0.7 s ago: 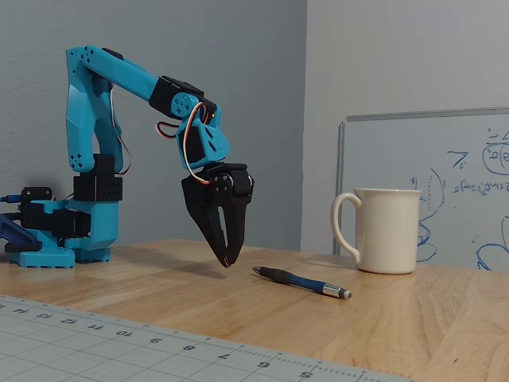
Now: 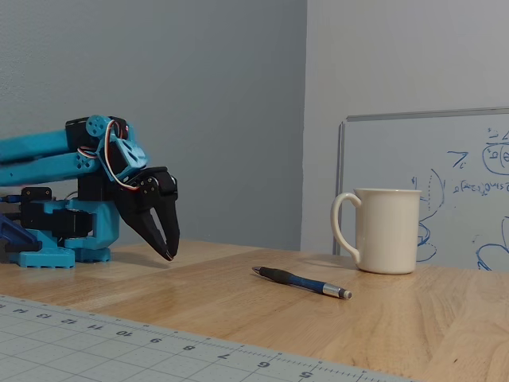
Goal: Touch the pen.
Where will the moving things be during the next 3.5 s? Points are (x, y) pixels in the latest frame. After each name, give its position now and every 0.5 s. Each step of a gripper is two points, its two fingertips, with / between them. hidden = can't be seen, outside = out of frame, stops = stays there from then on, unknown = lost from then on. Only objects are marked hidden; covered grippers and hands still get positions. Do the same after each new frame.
gripper: (173, 259)/(173, 259) (175, 258)/(175, 258) (207, 216)/(208, 216) (282, 221)/(282, 220) (288, 260)/(288, 260) (287, 271)/(288, 271) stops

